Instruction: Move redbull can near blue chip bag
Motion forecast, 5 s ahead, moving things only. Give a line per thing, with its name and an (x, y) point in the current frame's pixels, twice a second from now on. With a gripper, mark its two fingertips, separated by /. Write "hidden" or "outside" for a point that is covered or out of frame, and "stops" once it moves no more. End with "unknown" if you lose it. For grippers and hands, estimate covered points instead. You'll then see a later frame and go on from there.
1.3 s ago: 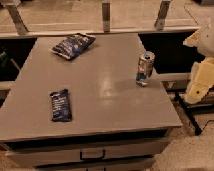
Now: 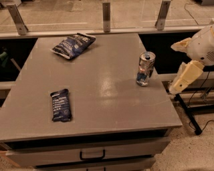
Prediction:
silver and blue Red Bull can: (145, 69) (145, 69) (145, 69) (145, 69) (145, 67) (149, 58) (149, 56) (136, 48) (118, 39) (102, 38) (94, 39)
robot gripper with yellow fingers: (172, 90)/(172, 47) (161, 86)/(163, 48) (152, 84)/(154, 50) (142, 76)/(148, 53) (137, 66)/(144, 54) (143, 57)/(148, 45) (143, 54)/(148, 44) (129, 46)/(135, 36) (112, 37)/(118, 28) (96, 36)/(102, 28) (87, 37)/(93, 29)

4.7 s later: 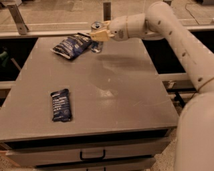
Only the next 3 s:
silver and blue Red Bull can: (97, 37) (92, 40) (89, 42) (88, 43) stops
robot gripper with yellow fingers: (91, 36)/(97, 28) (85, 38)/(91, 30) (82, 41)/(89, 31) (80, 43)/(88, 31) (83, 47)/(95, 28) (103, 42)/(120, 17) (133, 35)/(154, 1)

